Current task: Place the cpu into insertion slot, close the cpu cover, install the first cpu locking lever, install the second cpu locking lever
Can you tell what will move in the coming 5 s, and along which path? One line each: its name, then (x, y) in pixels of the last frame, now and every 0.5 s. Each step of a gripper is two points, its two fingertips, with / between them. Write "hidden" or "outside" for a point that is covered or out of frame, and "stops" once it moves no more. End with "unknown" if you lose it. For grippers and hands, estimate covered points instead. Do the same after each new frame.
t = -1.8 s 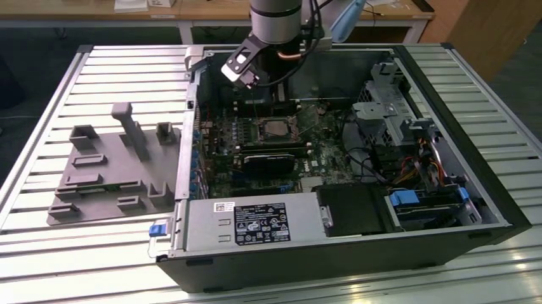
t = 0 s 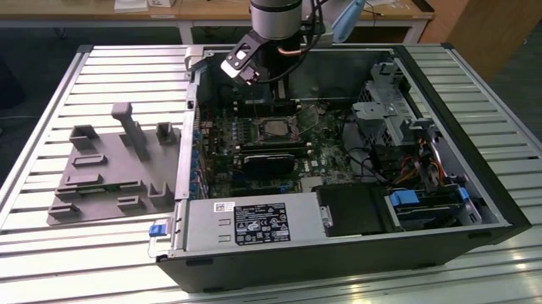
gripper: (279, 115)/(279, 115) (279, 114)/(279, 114) (282, 114)/(282, 114) (288, 114)/(288, 114) (295, 113)/(295, 113) (302, 113)/(302, 113) (309, 113)/(309, 113) (315, 112)/(315, 112) (322, 112)/(322, 112) (326, 112)/(326, 112) (326, 114)/(326, 114)

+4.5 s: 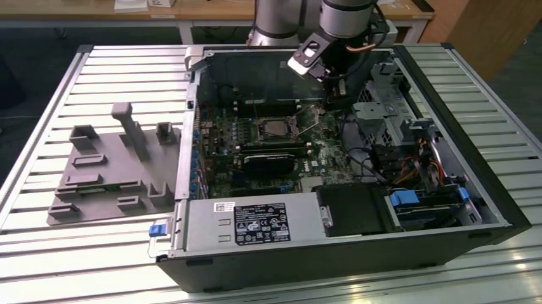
gripper: (326, 112)/(326, 112) (326, 114)/(326, 114) (325, 116)/(325, 116) (325, 118)/(325, 117) (324, 119)/(324, 119) (324, 119)/(324, 119) (324, 119)/(324, 119) (321, 119)/(321, 119) (316, 120)/(316, 120) (310, 120)/(310, 120) (307, 120)/(307, 120)

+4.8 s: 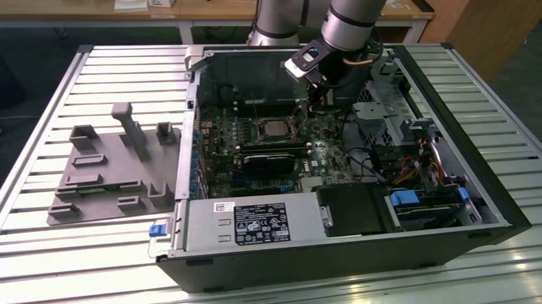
metal CPU socket cover: (300, 117) (298, 117) (297, 117) (295, 117) (293, 117) (291, 117) (289, 117) (286, 118) (284, 119) (281, 121) (279, 124)
gripper: (308, 120)/(307, 120) (307, 120)/(307, 120) (306, 120)/(306, 120) (303, 121)/(303, 120) (301, 121)/(301, 121) (297, 121)/(297, 121) (297, 121)/(297, 121) (297, 122)/(297, 122) (296, 123)/(296, 123) (295, 123)/(295, 123) (289, 124)/(289, 124)

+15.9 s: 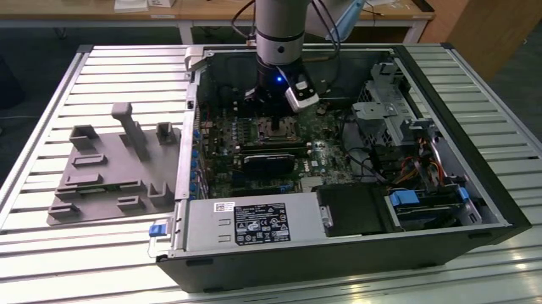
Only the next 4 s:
gripper: (276, 130)/(275, 130) (275, 130)/(275, 130) (273, 130)/(273, 130) (270, 131)/(269, 131) stops

